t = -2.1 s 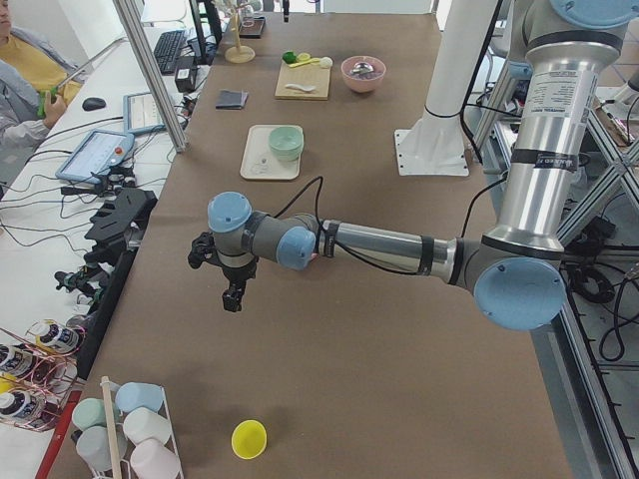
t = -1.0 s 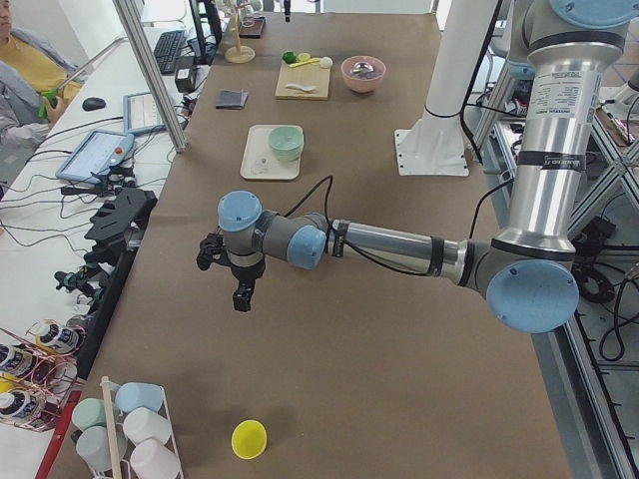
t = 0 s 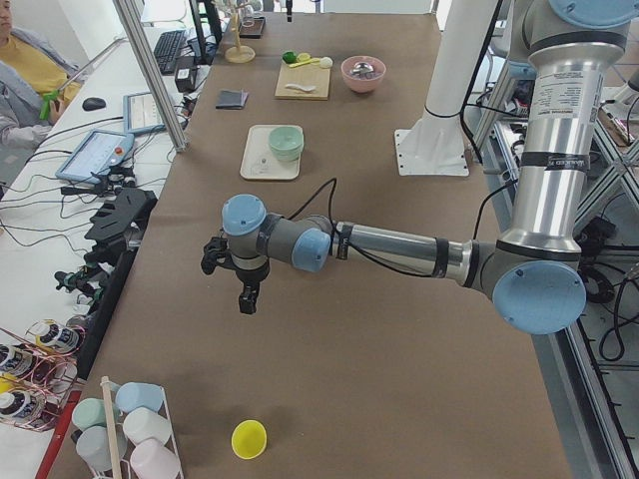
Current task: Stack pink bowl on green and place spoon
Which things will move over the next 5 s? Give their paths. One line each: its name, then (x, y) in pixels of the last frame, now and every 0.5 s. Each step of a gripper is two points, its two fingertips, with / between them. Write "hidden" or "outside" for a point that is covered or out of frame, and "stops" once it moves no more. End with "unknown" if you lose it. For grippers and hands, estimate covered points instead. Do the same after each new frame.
small pink bowl: hidden hidden (300, 243) (300, 243) (300, 243) (300, 243) (300, 235) (296, 204) (284, 148) (283, 134) (284, 130)
robot's left gripper: (252, 310)/(261, 280) (254, 312)/(263, 282) (253, 304)/(263, 274) (257, 271)/(264, 246) (274, 256)/(279, 236) (288, 268)/(293, 250) (295, 264)/(297, 258) (292, 219)/(292, 218) (277, 160)/(277, 159) (276, 142)/(276, 141) (276, 140)/(277, 139)
robot's right gripper: (286, 20)/(287, 11) (287, 20)/(287, 11) (286, 25)/(287, 16) (286, 34)/(288, 25) (289, 44)/(290, 35) (289, 52)/(290, 43) (288, 53)/(290, 44) (288, 58)/(289, 49) (293, 76)/(296, 66) (297, 85)/(300, 75) (292, 89)/(296, 80)

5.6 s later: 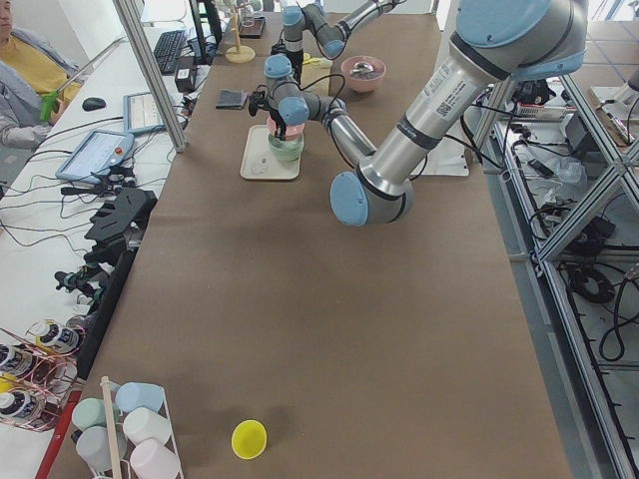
white spoon: hidden hidden (286, 86) (282, 101) (278, 116) (279, 122) (280, 127) stops
robot's left gripper: (282, 141)/(282, 140) (271, 154)/(275, 140) (262, 171)/(269, 148) (262, 211)/(271, 186) (264, 223)/(274, 197) (264, 226)/(273, 200) (261, 234)/(271, 207) (252, 254)/(264, 226) (246, 299)/(263, 269) (270, 331)/(283, 299) (268, 327)/(277, 294)
robot's right gripper: (293, 90)/(295, 83) (290, 86)/(291, 85) (276, 82)/(277, 81) (271, 98)/(271, 98) (269, 118)/(270, 117) (266, 118)/(274, 113) (261, 73)/(270, 69) (264, 35)/(270, 31) (276, 13)/(278, 7) (284, 12)/(283, 3) (286, 12)/(284, 3)

